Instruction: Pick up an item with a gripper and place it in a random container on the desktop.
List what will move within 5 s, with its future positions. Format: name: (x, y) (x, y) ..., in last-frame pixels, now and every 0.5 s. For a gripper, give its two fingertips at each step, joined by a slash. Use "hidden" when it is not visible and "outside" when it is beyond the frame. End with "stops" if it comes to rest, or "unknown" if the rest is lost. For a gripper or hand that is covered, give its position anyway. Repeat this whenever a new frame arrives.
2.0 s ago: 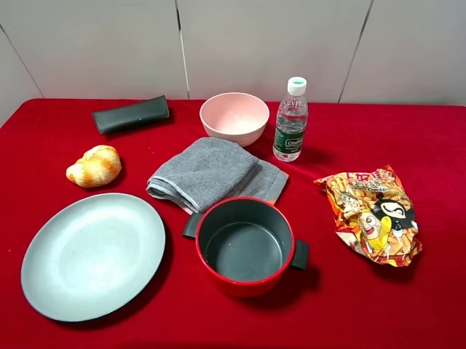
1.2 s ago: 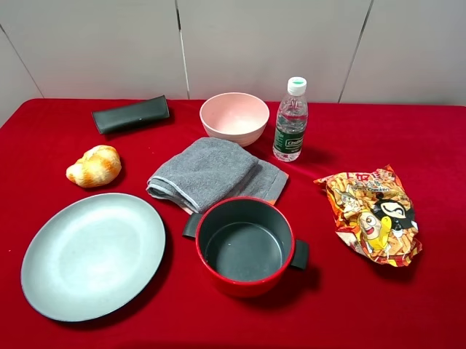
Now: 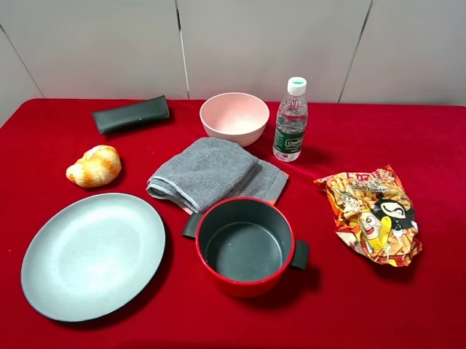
orange prawn cracker bag: (373, 215) (373, 215) (373, 215) (373, 215) (373, 215) (373, 215) (373, 215) (372, 216) (369, 217) (364, 217) (362, 216)
black robot gripper: outside outside (448, 180)/(465, 178) (434, 179)/(464, 177) (412, 175)/(460, 176) (392, 173)/(453, 176) (380, 175)/(435, 177) (368, 190)/(417, 189) (356, 202)/(402, 199) (347, 206)/(392, 203) (344, 207)/(386, 205)

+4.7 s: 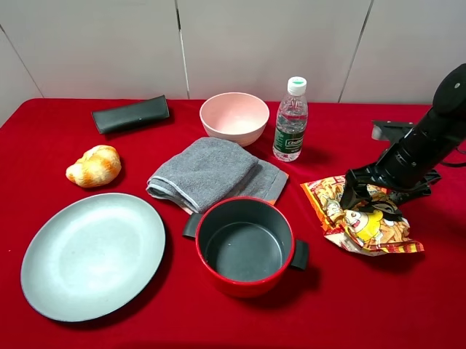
orange prawn cracker bag: (362, 217) (362, 216) (365, 215) (370, 214) (371, 215) (379, 213) (388, 209) (401, 203) (409, 207) (387, 218) (340, 213)
black robot gripper: (344, 207)/(387, 205) (344, 207)/(386, 205) (350, 207)/(378, 204) (359, 206)/(366, 203) (360, 207)/(366, 204) (367, 204)/(373, 202) (376, 200)/(383, 197) (390, 192)/(397, 189) (397, 195)/(406, 192) (372, 204)/(381, 201) (325, 197)/(334, 194)

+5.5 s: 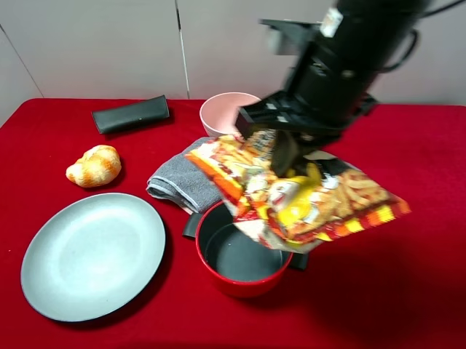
orange prawn cracker bag: (293, 192) (214, 189) (153, 202) (118, 210) (96, 221) (81, 231) (81, 234) stops
black robot gripper: (277, 174)/(286, 171) (206, 173)/(215, 170) (147, 185)/(155, 182) (114, 195)/(122, 191) (93, 206)/(101, 203) (78, 217)/(86, 213) (70, 223)/(90, 211) (54, 233)/(100, 205) (48, 239)/(109, 201) (62, 233)/(122, 194) (85, 213)/(143, 174)

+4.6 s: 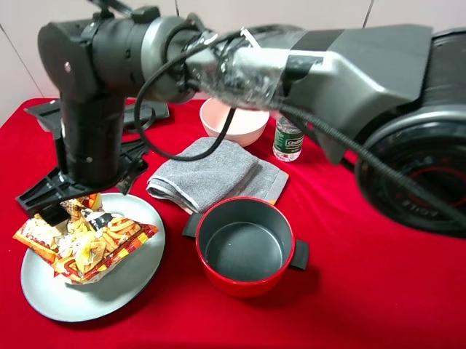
black robot gripper: (64, 232)/(124, 193) (88, 210)/(146, 171) (107, 182)/(163, 142) (135, 161)/(188, 120) (189, 165)/(234, 121) (261, 188)/(290, 136) (341, 225)/(367, 157) outside outside outside outside

